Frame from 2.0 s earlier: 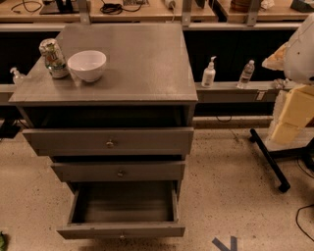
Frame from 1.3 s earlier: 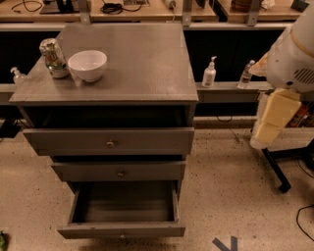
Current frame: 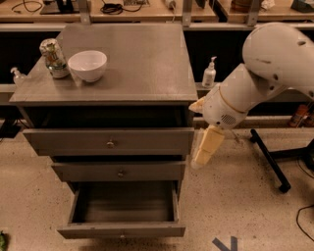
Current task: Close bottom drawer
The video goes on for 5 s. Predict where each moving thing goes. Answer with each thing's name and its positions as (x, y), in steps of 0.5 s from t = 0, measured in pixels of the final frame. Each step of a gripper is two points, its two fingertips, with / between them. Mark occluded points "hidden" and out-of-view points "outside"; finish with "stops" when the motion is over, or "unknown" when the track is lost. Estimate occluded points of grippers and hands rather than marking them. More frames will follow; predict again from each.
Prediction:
robot gripper with yellow fingers: (189, 108)/(195, 166) (170, 132)/(176, 191) (151, 157)/(158, 216) (149, 175)/(151, 227) (144, 207)/(136, 249) (143, 207)/(134, 249) (141, 205)/(133, 247) (138, 201)/(132, 238) (139, 200)/(132, 235) (133, 210)/(129, 233) (127, 220)/(125, 231)

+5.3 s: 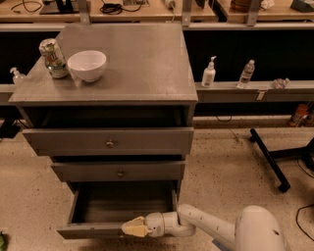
robot gripper with yellow fingers: (123, 226)/(123, 229) (122, 229)/(123, 233) (122, 233)/(123, 237) (123, 236)/(123, 240) (124, 238)/(125, 242) (125, 241)/(125, 245) (126, 242)/(127, 247) (127, 243)/(128, 247) (128, 242)/(128, 246) (131, 234)/(131, 237) (133, 228)/(133, 232)

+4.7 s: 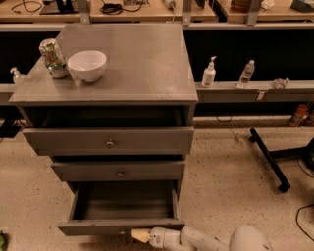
grey wooden drawer with knob: (124, 207) (125, 204) (125, 203) (125, 202) (125, 201) (125, 199) (125, 196) (125, 194) (126, 192) (126, 189) (126, 186)
robot gripper with yellow fingers: (132, 231)/(132, 234) (133, 227)/(134, 230) (134, 225)/(134, 228) (133, 224)/(134, 227) (133, 223)/(133, 226) (133, 219)/(134, 222) (134, 215)/(134, 218) (135, 212)/(135, 215) (137, 208)/(136, 211) (138, 204)/(137, 207) (139, 200)/(139, 203)

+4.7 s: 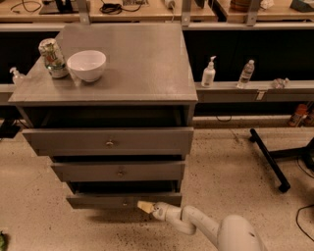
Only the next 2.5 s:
robot gripper with yellow fingers: (138, 202)/(138, 205) (139, 199)/(139, 202) (141, 194)/(140, 197) (141, 193)/(141, 196) (139, 200)/(139, 203) (137, 206)/(137, 209)

